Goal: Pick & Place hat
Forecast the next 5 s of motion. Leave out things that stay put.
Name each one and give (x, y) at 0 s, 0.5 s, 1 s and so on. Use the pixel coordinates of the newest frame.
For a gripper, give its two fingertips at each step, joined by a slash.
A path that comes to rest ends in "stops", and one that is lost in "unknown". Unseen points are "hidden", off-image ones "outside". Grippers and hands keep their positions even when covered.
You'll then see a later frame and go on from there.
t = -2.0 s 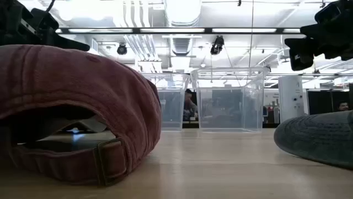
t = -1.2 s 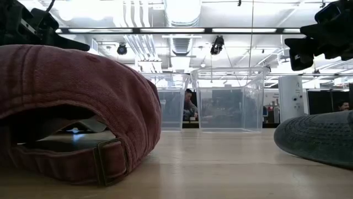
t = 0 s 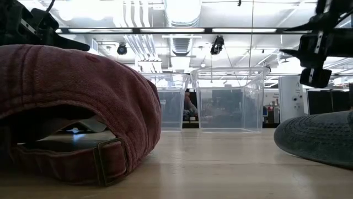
dark gray baseball cap: (324, 138) (324, 138) (324, 138) (327, 139) (338, 127) (324, 47) (248, 32) (234, 79) (226, 95) (227, 100) (229, 101)
robot's left gripper: (88, 51)/(88, 51) (88, 51)/(88, 51) (88, 51)/(88, 51) (88, 51)/(88, 51) (88, 51)/(88, 51) (88, 51)/(88, 51) (88, 51)/(88, 51) (88, 51)/(88, 51) (88, 51)/(88, 51) (85, 20)/(85, 20) (87, 22)/(87, 22)
robot's right gripper: (283, 33)/(280, 48) (319, 64)/(320, 84) (303, 101)/(303, 116) (325, 111)/(314, 131) outside (335, 11)/(335, 11) outside (247, 40)/(247, 40) (217, 54)/(223, 58) (203, 30)/(212, 39) (205, 36)/(214, 44)

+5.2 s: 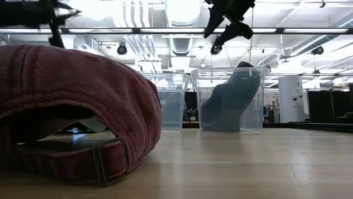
robot's left gripper: (85, 11)/(85, 11) (95, 63)/(97, 62) (54, 80)/(53, 81) (60, 93)/(60, 96) (57, 110)/(57, 114) (58, 115)/(59, 119) (69, 105)/(71, 109) (67, 106)/(68, 110) (68, 105)/(69, 109) (76, 103)/(76, 103) (77, 100)/(77, 100)
robot's right gripper: (206, 38)/(215, 45) (213, 44)/(222, 50) (215, 46)/(223, 51) (216, 49)/(224, 54) (220, 59)/(228, 63) stops

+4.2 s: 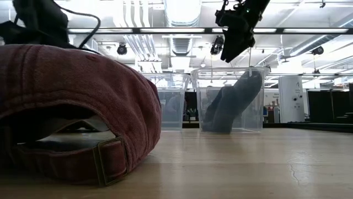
black baseball cap: (84, 117) (84, 117) (84, 117) (84, 117) (84, 117) (84, 117) (85, 117) (87, 117) (89, 111) (101, 86) (135, 41)
robot's left gripper: (68, 105)/(70, 109) (78, 102)/(78, 102) (77, 101)/(77, 101) (70, 121)/(76, 124) (75, 114)/(78, 119) (78, 109)/(79, 116) (79, 117)/(78, 125) (90, 107)/(89, 116) (89, 110)/(89, 111) (90, 69)/(90, 69) (114, 8)/(115, 8)
robot's right gripper: (222, 59)/(226, 61) (222, 60)/(227, 64) (221, 58)/(227, 64) (223, 59)/(231, 66) (225, 60)/(233, 67) (227, 62)/(235, 68) (228, 64)/(237, 71) (228, 64)/(237, 71) (228, 65)/(237, 71) (229, 66)/(238, 72) (227, 65)/(234, 71)

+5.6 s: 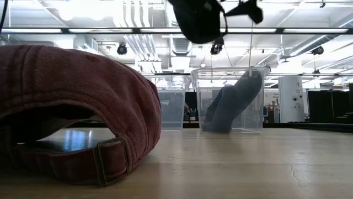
dark gray baseball cap: (231, 102) (231, 102) (231, 102) (231, 102) (230, 103) (229, 103) (232, 105) (236, 106) stops
black baseball cap: (196, 14) (205, 50) (220, 54) (222, 57) (217, 69) (219, 80) (224, 90) (226, 91) stops
maroon baseball cap: (74, 113) (74, 113) (74, 113) (74, 113) (74, 113) (74, 113) (74, 113) (74, 113) (74, 113) (74, 113) (82, 113)
clear plastic bin: (229, 99) (229, 99) (229, 99) (229, 99) (229, 99) (229, 99) (232, 99) (236, 99) stops
robot's left gripper: outside (178, 15)/(178, 15) (195, 15)/(195, 15) (195, 18)/(196, 17) (196, 18)/(199, 15) (207, 28)/(210, 25) (184, 9)/(188, 7) (180, 14)/(184, 12) (169, 22)/(173, 21) (129, 44)/(130, 41) (63, 103)/(61, 102)
robot's right gripper: (221, 2)/(225, 15) outside/(229, 2) (227, 13)/(225, 16) (221, 34)/(220, 35) (213, 42)/(213, 42) (219, 62)/(218, 61) (237, 81)/(235, 80) (241, 84)/(237, 82) (255, 69)/(247, 68) (265, 32)/(264, 42) (287, 22)/(287, 37)

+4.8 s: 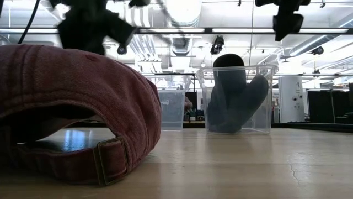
maroon baseball cap: (74, 113) (94, 113) (159, 113) (184, 116) (105, 124) (111, 122) (123, 124) (131, 118) (145, 98) (159, 79) (168, 73)
robot's left gripper: (82, 80)/(80, 77) (88, 122)/(88, 119) (185, 54)/(188, 47) (148, 69)/(154, 55) (130, 109)/(134, 110) (143, 100)/(148, 100) (163, 133)/(170, 129) (177, 122)/(184, 117) (169, 17)/(174, 10) outside outside
robot's right gripper: (279, 25)/(277, 40) (308, 22)/(309, 39) (309, 46)/(306, 66) (254, 101)/(260, 125) (260, 95)/(258, 119) (238, 88)/(252, 103) (227, 98)/(243, 114) (197, 101)/(212, 124) (199, 40)/(200, 42) outside (174, 68)/(175, 69)

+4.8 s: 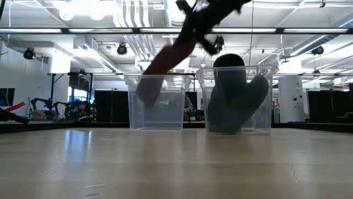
maroon baseball cap: (167, 67) (168, 81) (170, 95) (170, 101) stops
robot's left gripper: outside outside outside (133, 3)/(133, 1) (106, 15)/(106, 13) (91, 40)/(91, 38) (89, 38)/(89, 36) (89, 41)/(88, 39) (89, 65)/(88, 63) (88, 55)/(87, 53) (88, 50)/(87, 48)
robot's right gripper: (176, 43)/(176, 43) (166, 58)/(172, 63) outside/(204, 10) outside outside/(256, 15) (259, 13)/(255, 28) (259, 35)/(256, 48) (279, 22)/(268, 36) (281, 19)/(269, 34) (283, 15)/(272, 30) outside/(284, 8)

